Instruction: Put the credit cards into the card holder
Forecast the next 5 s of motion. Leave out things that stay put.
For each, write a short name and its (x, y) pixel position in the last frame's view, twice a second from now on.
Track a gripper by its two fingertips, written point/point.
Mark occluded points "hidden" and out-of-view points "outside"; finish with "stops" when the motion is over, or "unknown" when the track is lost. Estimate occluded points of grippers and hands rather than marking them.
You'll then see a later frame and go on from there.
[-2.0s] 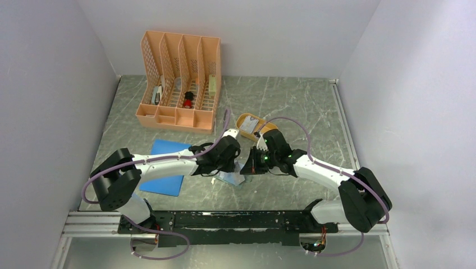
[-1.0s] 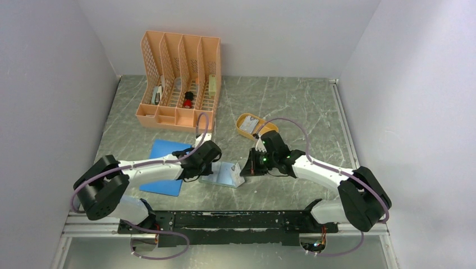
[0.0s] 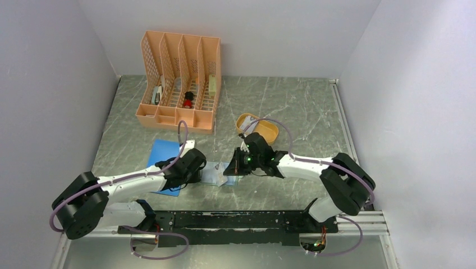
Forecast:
silver credit card: (221, 175) (219, 173) (219, 172) (219, 172) (217, 172) (216, 172) (216, 172) (216, 172) (215, 172) (212, 173) (211, 173)
robot's right gripper: (224, 173)/(224, 173) (223, 172)/(223, 172) (224, 172)/(224, 172) (224, 171)/(224, 171) (221, 173)/(221, 173) (220, 172)/(220, 172) (221, 171)/(221, 171) (222, 171)/(222, 171) (221, 173)/(221, 173) (217, 173)/(217, 173) (214, 174)/(217, 175)

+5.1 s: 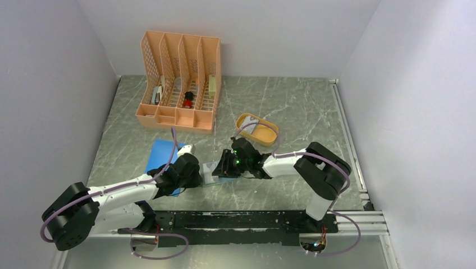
silver credit card: (249, 124) (249, 124) (249, 124) (249, 124) (249, 124) (249, 124) (249, 124) (249, 124) (250, 123) (251, 122) (250, 136)
robot's left gripper: (200, 180)/(202, 180) (196, 176)/(202, 175) (199, 170)/(209, 170) (200, 171)/(208, 171) stops
robot's right gripper: (213, 174)/(219, 175) (220, 154)/(233, 156) (252, 125)/(262, 133) (248, 123)/(258, 130) (251, 125)/(257, 130) (253, 126)/(258, 130) (250, 125)/(257, 130) (252, 126)/(255, 129) (254, 125)/(256, 127) (254, 123)/(254, 123) (253, 110)/(253, 111)

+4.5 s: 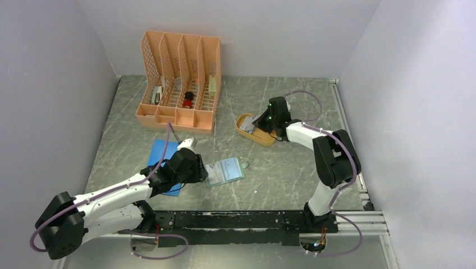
silver credit card: (251, 122) (250, 137) (249, 152) (248, 167) (248, 168) (248, 168) (246, 174) (247, 172) (248, 170) (246, 175) (244, 177)
robot's left gripper: (199, 174)/(207, 174) (197, 173)/(206, 172) (210, 169)/(224, 171) (220, 168)/(233, 170) (222, 167)/(230, 169) (225, 168)/(225, 168) (223, 168)/(223, 168) (221, 165)/(233, 168) (225, 166)/(226, 167) stops
robot's right gripper: (254, 123)/(254, 123) (253, 110)/(253, 110) (249, 138)/(249, 138) (250, 166)/(250, 166) (251, 167)/(251, 167) (251, 167)/(251, 167) (247, 172)/(247, 172) (249, 169)/(249, 169) (251, 169)/(251, 169) (246, 175)/(246, 175) (245, 176)/(245, 176)

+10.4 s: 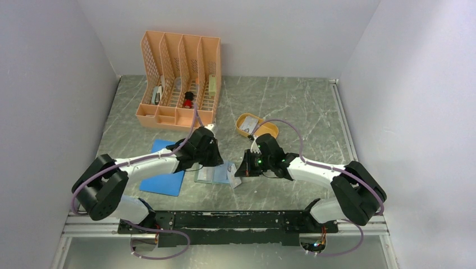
silver credit card: (234, 176) (228, 176) (220, 175) (221, 175) (219, 177) (216, 176) (217, 174) (218, 171) stops
robot's left gripper: (222, 162)/(222, 162) (212, 160)/(217, 160) (209, 160)/(214, 160) (202, 165)/(205, 164) (193, 170)/(196, 170) (194, 173)/(196, 173) (196, 173)/(198, 173) stops
robot's right gripper: (235, 175)/(235, 175) (231, 176)/(231, 176) (221, 174)/(221, 174) (223, 173)/(223, 173) (222, 175)/(222, 175) (218, 174)/(218, 174) (220, 172)/(220, 172) (223, 169)/(223, 169) stops

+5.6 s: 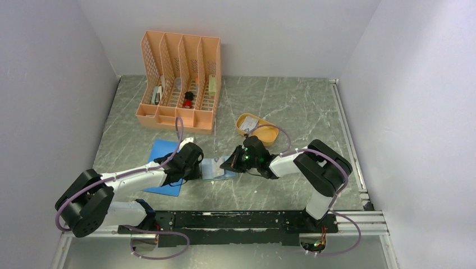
robot's left gripper: (199, 174)/(200, 174) (199, 174)/(200, 174) (199, 174)/(201, 174) (200, 175)/(201, 174) (201, 175)/(202, 175) (199, 176)/(201, 175) (196, 170)/(204, 169) (195, 170)/(203, 169) (199, 175)/(206, 175) (218, 177)/(223, 177) (218, 178)/(223, 178)
robot's right gripper: (221, 166)/(221, 166) (219, 168)/(219, 168) (216, 168)/(216, 168) (214, 169)/(215, 170) (211, 169)/(217, 171) (211, 167)/(220, 170) (230, 155)/(244, 155) (241, 163)/(247, 163) (249, 164)/(249, 164) (245, 162)/(245, 162) (230, 168)/(230, 168)

